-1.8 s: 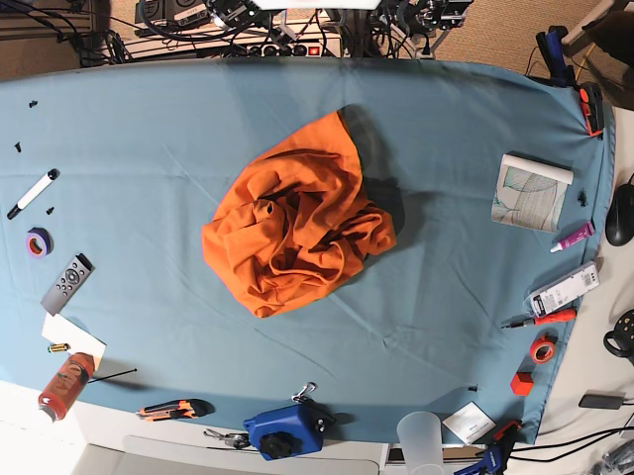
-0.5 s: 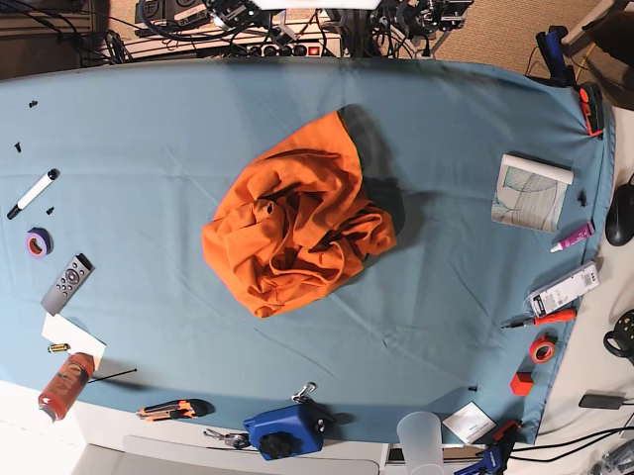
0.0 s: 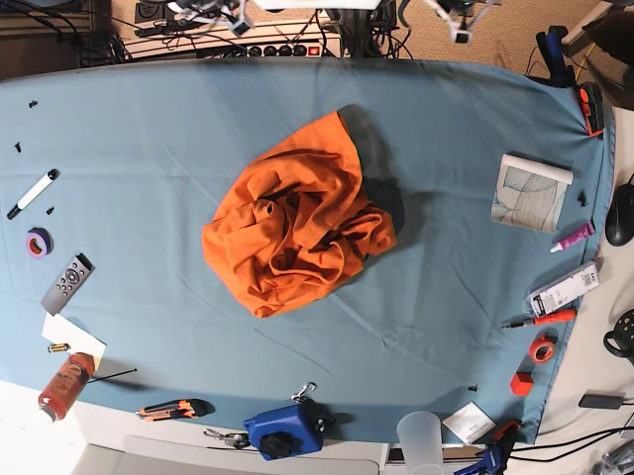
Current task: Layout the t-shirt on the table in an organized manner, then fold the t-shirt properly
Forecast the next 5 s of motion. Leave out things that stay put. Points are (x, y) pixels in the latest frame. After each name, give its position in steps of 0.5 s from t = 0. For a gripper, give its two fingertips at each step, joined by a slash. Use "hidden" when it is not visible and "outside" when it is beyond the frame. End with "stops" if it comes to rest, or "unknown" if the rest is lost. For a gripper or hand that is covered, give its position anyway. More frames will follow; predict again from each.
robot's left gripper: (443, 17)/(442, 17) outside outside (453, 8)/(452, 8) (455, 79)/(454, 79) (435, 170)/(411, 158) (370, 170)/(343, 159) (368, 181)/(343, 172) (370, 176)/(345, 167) (339, 197)/(326, 194) (350, 182)/(348, 182)
robot's right gripper: outside outside outside (173, 24)/(173, 24) (168, 89)/(168, 89) (153, 135)/(138, 143) (134, 160)/(113, 169) (130, 151)/(109, 160) (129, 150)/(109, 159) (131, 149)/(111, 158) (134, 166)/(122, 171)

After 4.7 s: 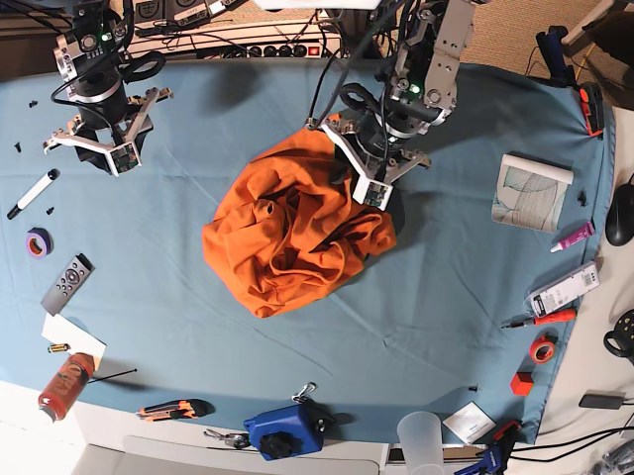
orange t-shirt: (295, 223) (310, 224) (325, 226) (337, 228) (337, 228) (335, 229) (312, 230) (283, 230) (255, 223) (245, 236) (247, 266)
robot's left gripper: (348, 189)/(335, 186) (389, 198)/(387, 197) (450, 211)/(448, 211) (448, 207)/(446, 206) (448, 201)/(446, 200) (447, 206)/(445, 205) (452, 210)/(450, 210) (460, 235)/(458, 234) (452, 160)/(450, 159) (484, 199)/(482, 199) (516, 316)/(513, 316)
robot's right gripper: (133, 149)/(112, 158) (141, 193)/(129, 198) (153, 204)/(141, 207) (245, 202)/(216, 213) (294, 211)/(269, 222) (253, 245)/(252, 245) (101, 304)/(99, 304) (24, 287)/(22, 286) (22, 210)/(21, 209) outside outside

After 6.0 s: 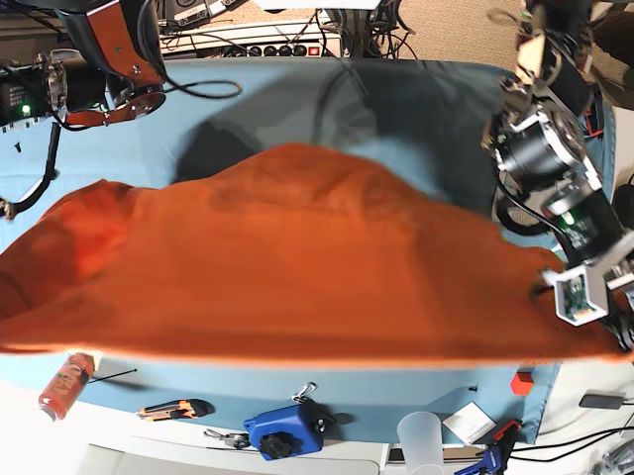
orange t-shirt: (289, 271) (277, 293) (292, 303) (295, 302) stops
robot's left gripper: outside (614, 367)/(611, 367) (514, 409)/(512, 409) (483, 431)/(451, 422) (458, 465)/(427, 453) (469, 462)/(438, 453) (445, 425)/(436, 424) (507, 366)/(506, 366) (527, 253)/(526, 253) (607, 192)/(606, 192) (601, 193)/(600, 193)
robot's right gripper: outside outside (86, 404)/(84, 403) (122, 430)/(106, 426) (121, 428)/(105, 425) (123, 421)/(107, 417) (97, 405)/(83, 401) (52, 318)/(37, 316) (63, 215)/(49, 213) (109, 182)/(96, 179) (143, 204)/(127, 201)

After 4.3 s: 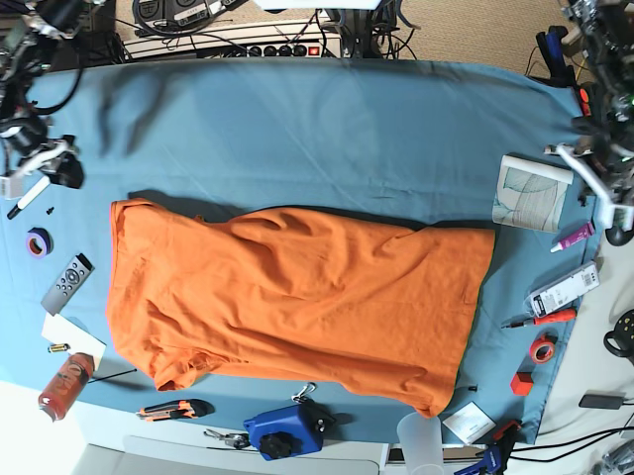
robot's left gripper: (588, 198)/(587, 198) (604, 194)/(603, 194) (601, 193)/(600, 193) (601, 193)/(600, 193) (601, 196)/(600, 196) (601, 196)/(599, 196) (600, 196)/(599, 196) (600, 196)/(599, 196) (588, 200)/(578, 200) (542, 200)/(532, 200) (450, 208)/(428, 199)
robot's right gripper: (86, 177)/(72, 175) (134, 204)/(119, 202) (139, 200)/(132, 199) (114, 222)/(113, 222) (74, 231)/(73, 231) (155, 285)/(144, 285) (91, 257)/(77, 256) (113, 203)/(99, 200) (162, 201)/(149, 199) (124, 220)/(123, 220) (119, 285)/(117, 285)

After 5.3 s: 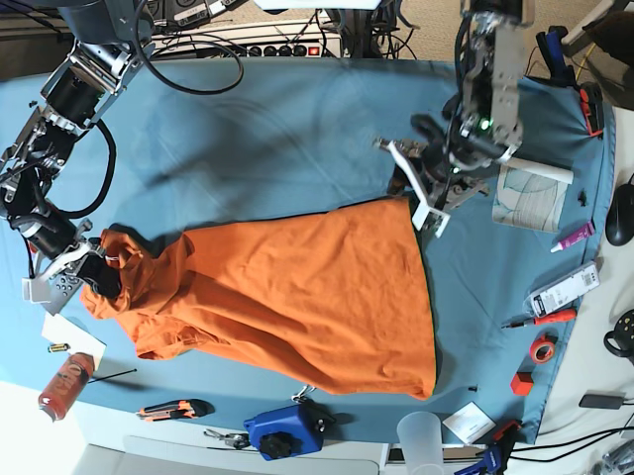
orange t-shirt: (293, 296) (293, 297) (285, 289) (275, 271) (278, 285) (277, 286) (277, 286) (277, 286) (277, 286) (282, 282) (288, 267)
robot's left gripper: (413, 207)/(392, 199) (396, 216)/(394, 216) (435, 213)/(433, 213) (457, 236)/(455, 235) (450, 297)/(443, 295) (457, 292)/(430, 286) (463, 268)/(436, 264) (439, 263)/(425, 262) (428, 256)/(426, 256) (428, 204)/(426, 203) (430, 164)/(428, 163)
robot's right gripper: (123, 285)/(121, 285) (124, 278)/(123, 278) (85, 251)/(85, 251) (96, 208)/(94, 208) (114, 247)/(113, 247) (111, 253)/(98, 251) (92, 239)/(81, 235) (92, 240)/(81, 237) (97, 243)/(86, 240) (90, 207)/(82, 204) (93, 177)/(85, 173)

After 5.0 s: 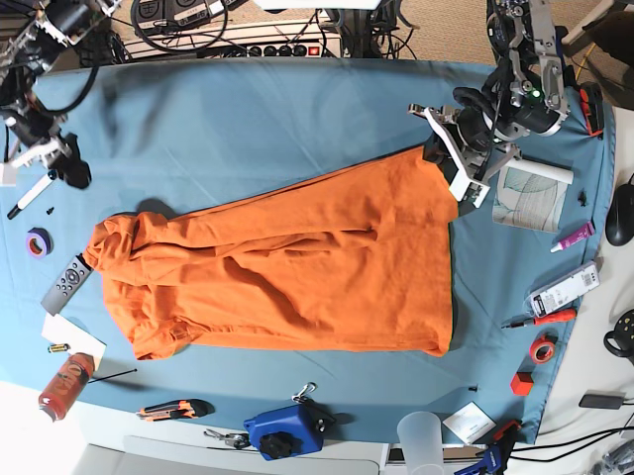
orange t-shirt: (288, 267) (288, 267) (288, 267) (288, 267) (288, 267) (288, 267) (288, 267) (277, 259) (275, 245) (285, 231) (295, 218)
robot's left gripper: (430, 164)/(428, 163) (430, 166)/(428, 165) (430, 166)/(428, 165) (430, 166)/(428, 166) (424, 167)/(422, 166) (421, 167)/(419, 166) (421, 167)/(419, 167) (421, 162)/(420, 161) (460, 162)/(458, 162) (491, 136)/(489, 136) (510, 140)/(508, 139)
robot's right gripper: (93, 177)/(85, 173) (143, 220)/(133, 217) (114, 216)/(105, 212) (117, 223)/(101, 218) (129, 233)/(112, 227) (137, 234)/(119, 229) (135, 223)/(129, 222) (112, 213)/(111, 213) (86, 155)/(85, 155) (123, 110)/(122, 110) (111, 128)/(110, 128)

